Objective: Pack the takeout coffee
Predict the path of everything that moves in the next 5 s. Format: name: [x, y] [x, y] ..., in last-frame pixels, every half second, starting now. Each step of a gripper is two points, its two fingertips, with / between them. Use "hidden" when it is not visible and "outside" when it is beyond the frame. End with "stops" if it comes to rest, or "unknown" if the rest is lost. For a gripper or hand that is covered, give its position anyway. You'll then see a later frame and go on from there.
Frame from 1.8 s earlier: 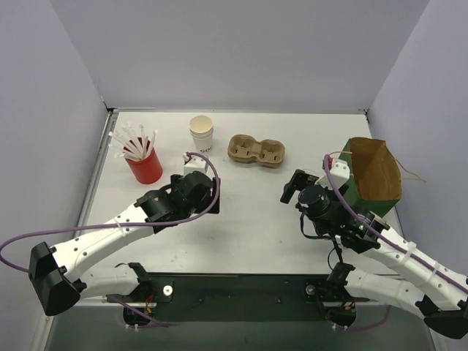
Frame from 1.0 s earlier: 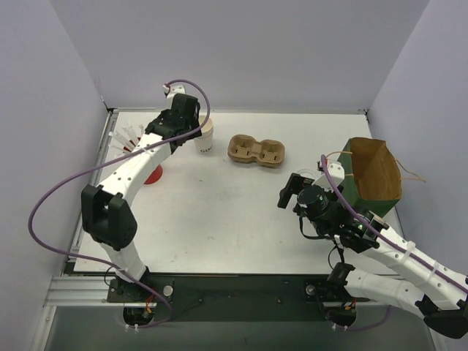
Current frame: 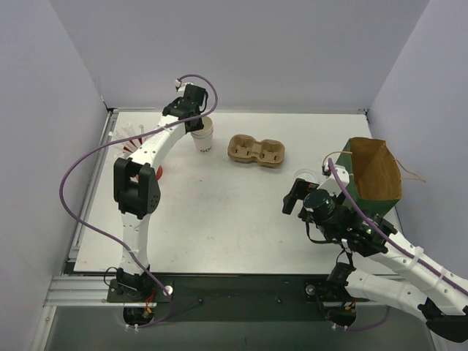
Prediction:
white paper cup: [203, 132] [203, 130] [203, 121] [205, 127] [209, 180] [214, 209] [218, 212] stops
white plastic lid: [306, 178] [306, 178] [306, 178] hidden [306, 178] [306, 179] [306, 180] [305, 180] [300, 178] [295, 177] [282, 173]
robot's left gripper: [186, 128]/[194, 127] [190, 123]/[190, 123] [192, 117]/[192, 117] [188, 109]/[188, 108] [198, 187]/[198, 187] [202, 199]/[203, 199] [206, 203]/[207, 203] [206, 205]/[206, 205] [205, 206]/[207, 206] [203, 204]/[211, 205] [203, 201]/[215, 202]
robot's right gripper: [285, 198]/[315, 205] [285, 199]/[315, 205] [283, 199]/[313, 204] [277, 193]/[308, 196] [286, 188]/[301, 189] [286, 181]/[296, 182] [291, 178]/[297, 179] [295, 177]/[299, 178] [297, 177]/[299, 177] [286, 174]/[287, 174] [280, 169]/[282, 169]

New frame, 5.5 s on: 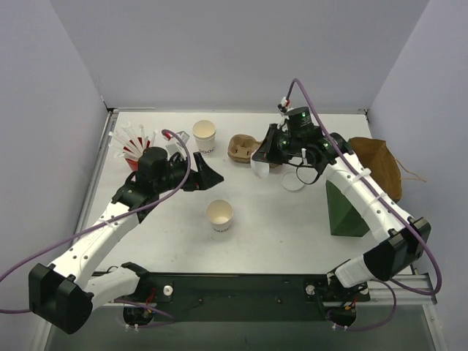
white plastic lid: [260, 165] [237, 167] [224, 165] [219, 166] [217, 169] [216, 170] [217, 170] [216, 171] [214, 167] [212, 164] [211, 164]
robot's left gripper: [207, 178]/[223, 177] [215, 174]/[224, 175] [210, 170]/[216, 170] [211, 170]/[216, 171] [211, 168]/[216, 169] [209, 168]/[216, 170] [204, 164]/[213, 169] stops
robot's right gripper: [254, 157]/[255, 158] [233, 160]/[234, 161] [225, 153]/[226, 154] [220, 154]/[221, 155] [217, 155]/[218, 157] [217, 157]/[217, 158] [217, 157]/[218, 158] [215, 157]/[216, 158] [215, 153]/[216, 155] [212, 149]/[213, 151] [212, 150]/[213, 151]

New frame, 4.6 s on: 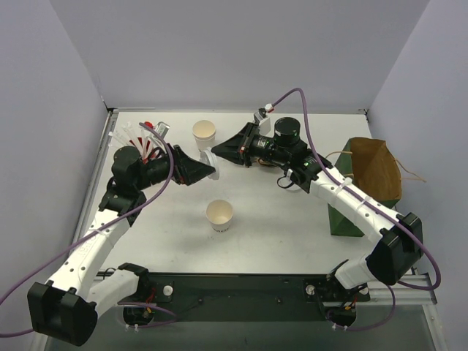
white plastic lid: [211, 164] [211, 165] [211, 165] [211, 171] [213, 194] [217, 207] [218, 210] stops
robot's left gripper: [204, 164]/[214, 168] [204, 164]/[214, 167] [204, 165]/[213, 168] [203, 172]/[214, 174] [203, 188]/[222, 194] [206, 198]/[226, 207] [207, 201]/[226, 213] [208, 203]/[227, 216] stops
robot's right gripper: [212, 149]/[213, 150] [212, 149]/[212, 151] [212, 151]/[213, 154] [228, 155]/[234, 161] [262, 168]/[271, 171] [265, 182]/[274, 185] [265, 185]/[274, 188] stops

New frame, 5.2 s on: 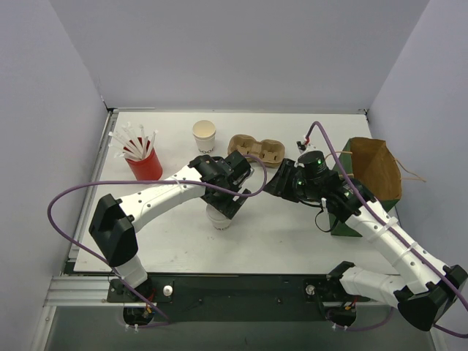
robot's left gripper: [210, 202]/[229, 217] [210, 201]/[230, 216] [209, 197]/[229, 211] [204, 191]/[222, 201] [204, 198]/[211, 200] [207, 200]/[213, 201] [207, 201]/[213, 202] [207, 201]/[213, 202] [207, 203]/[213, 204] [207, 201]/[212, 202] [206, 195]/[212, 196]
robot's right gripper: [265, 188]/[274, 191] [265, 189]/[273, 191] [264, 189]/[273, 192] [258, 194]/[268, 196] [231, 203]/[239, 203] [228, 208]/[235, 208] [230, 208]/[236, 207] [228, 208]/[235, 207] [229, 210]/[233, 210] [228, 207]/[232, 207] [226, 200]/[231, 200]

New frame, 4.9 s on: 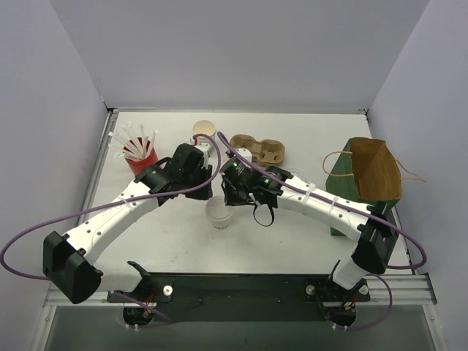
white paper cup: [219, 213] [219, 213] [219, 212] [217, 212] [216, 212] [216, 212] [216, 212] [203, 212] [182, 211] stops
white plastic lid: [219, 208] [219, 208] [218, 208] [216, 207] [215, 207] [216, 207] [215, 207] [203, 207] [181, 206] stops
robot's left gripper: [206, 193]/[212, 194] [206, 201]/[212, 201] [205, 201]/[210, 202] [205, 201]/[210, 202] [204, 202]/[210, 203] [203, 191]/[216, 194] [227, 197]/[240, 202] [230, 211]/[242, 216] [203, 214]/[216, 218] [193, 215]/[207, 219] [200, 219]/[212, 223]
robot's right gripper: [226, 200]/[230, 199] [225, 206]/[228, 205] [227, 203]/[231, 203] [224, 211]/[229, 210] [225, 211]/[229, 211] [226, 200]/[231, 199] [276, 177]/[283, 178] [280, 182]/[286, 184] [275, 186]/[282, 187] stops

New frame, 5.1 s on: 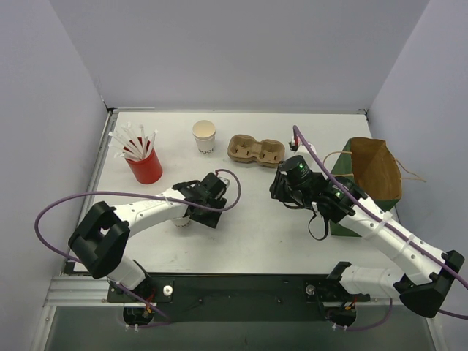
brown cardboard cup carrier: [256, 151] [256, 151] [256, 151] [256, 151] [256, 151] [256, 151] [257, 154] [256, 161] [249, 173] [246, 179] [246, 179]
robot's left gripper: [204, 221]/[215, 225] [218, 209]/[230, 214] [209, 185]/[222, 188] [199, 182]/[213, 184] [197, 180]/[210, 183] [199, 182]/[212, 184] [201, 182]/[214, 184] [205, 181]/[217, 181] [211, 176]/[220, 176] [212, 177]/[220, 177] [216, 176]/[221, 176]
robot's right gripper: [272, 188]/[278, 189] [271, 188]/[278, 189] [260, 159]/[270, 160] [254, 152]/[266, 154] [254, 149]/[263, 151] [252, 153]/[261, 154] [256, 154]/[265, 155] [252, 166]/[261, 166] [242, 177]/[253, 177] [244, 168]/[258, 169] [258, 171]/[271, 172]

